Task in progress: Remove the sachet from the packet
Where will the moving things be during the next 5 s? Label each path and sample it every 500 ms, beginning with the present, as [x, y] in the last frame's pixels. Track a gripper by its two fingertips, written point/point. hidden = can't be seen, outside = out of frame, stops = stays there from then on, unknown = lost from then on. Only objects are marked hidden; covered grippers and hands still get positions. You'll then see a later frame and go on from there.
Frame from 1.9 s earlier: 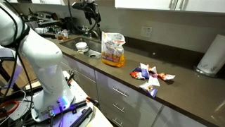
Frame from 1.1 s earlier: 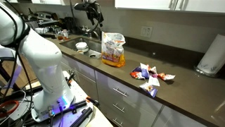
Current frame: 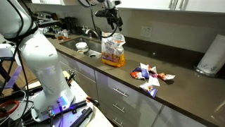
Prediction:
gripper: [121, 31]/[114, 29] [120, 33]/[113, 32] [116, 37]/[108, 35] [117, 39]/[110, 37] [120, 40]/[111, 38] [117, 48]/[108, 45] [113, 59]/[105, 56] [111, 62]/[104, 59] [109, 62]/[106, 60] [108, 54]/[108, 54] [108, 45]/[108, 45]

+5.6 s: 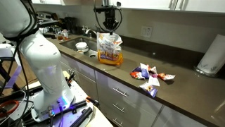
large white and orange packet: [110, 49] [110, 49] [110, 50] [109, 53] [109, 54] [109, 51] [109, 50] [109, 50] [108, 50] [107, 52] [106, 55]
gripper: [112, 35]/[111, 35] [114, 39]/[111, 39] [114, 52]/[107, 50] [111, 61]/[104, 58] [110, 63]/[104, 61] [109, 57]/[106, 56] [109, 43]/[109, 43] [111, 35]/[111, 35] [112, 43]/[108, 42] [108, 58]/[101, 55] [104, 67]/[97, 64]

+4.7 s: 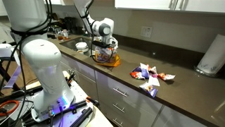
pink and white sachet: hidden hidden hidden hidden hidden hidden [117, 34] [122, 26] [128, 22] [135, 33] [139, 49]
red and white sachet: hidden hidden hidden hidden hidden [107, 36] [110, 29] [114, 22] [119, 19] [127, 29] [131, 44]
gripper: [106, 63]/[99, 60] [104, 68]/[98, 65] [104, 62]/[102, 61] [105, 51]/[105, 51] [107, 45]/[107, 45] [109, 39]/[109, 38] [112, 32]/[112, 32] [117, 24]/[116, 24] [123, 20]/[123, 20] [131, 31]/[131, 31] [134, 48]/[134, 47]

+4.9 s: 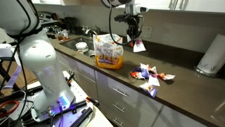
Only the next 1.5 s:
pink and white sachet: [139, 46] [139, 58] [141, 64] [142, 71]
red and white sachet: [131, 41] [132, 53] [134, 59] [129, 64]
gripper: [134, 44]/[134, 43] [134, 56]/[134, 56] [137, 62]/[136, 62] [138, 61]/[134, 59]

